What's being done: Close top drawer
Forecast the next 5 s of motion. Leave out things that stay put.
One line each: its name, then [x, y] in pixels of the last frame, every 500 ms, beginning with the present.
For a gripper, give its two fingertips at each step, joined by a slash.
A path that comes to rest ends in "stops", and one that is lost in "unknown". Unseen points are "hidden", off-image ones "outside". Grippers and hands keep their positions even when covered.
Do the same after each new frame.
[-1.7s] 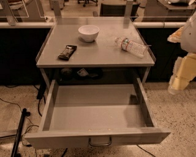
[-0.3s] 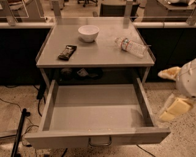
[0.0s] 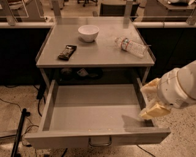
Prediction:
gray top drawer with metal handle: [97, 114] [97, 114] [97, 114] [97, 114] [97, 114] [97, 114] [97, 114] [97, 113] [97, 106] [97, 101] [97, 100]
white robot gripper with yellow fingers: [141, 90]/[140, 116] [131, 104]/[131, 114] [128, 114]/[128, 118] [132, 126]/[133, 130] [133, 138]/[134, 141] [131, 144]/[133, 148] [131, 144]/[133, 148] [128, 138]/[130, 149] [122, 125]/[124, 142] [118, 117]/[118, 127] [115, 111]/[115, 119]

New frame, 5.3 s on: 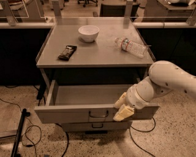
gray top drawer with metal handle: [97, 100] [97, 96] stops
white robot gripper with yellow fingers: [114, 106]/[115, 119] [125, 107]/[126, 137] [128, 107]/[130, 144] [125, 92]/[125, 129] [124, 88]/[124, 126] [123, 93]/[123, 127] [120, 105]/[120, 124] [117, 109]/[118, 115] [116, 106]/[117, 110] [116, 105]/[117, 108] [116, 105]/[117, 108]

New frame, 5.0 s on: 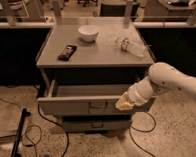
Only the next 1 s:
gray top drawer with metal handle: [96, 95] [96, 93] [96, 86]
white robot gripper with yellow fingers: [116, 105]/[117, 108] [117, 100]/[117, 110] [119, 87]/[118, 119]

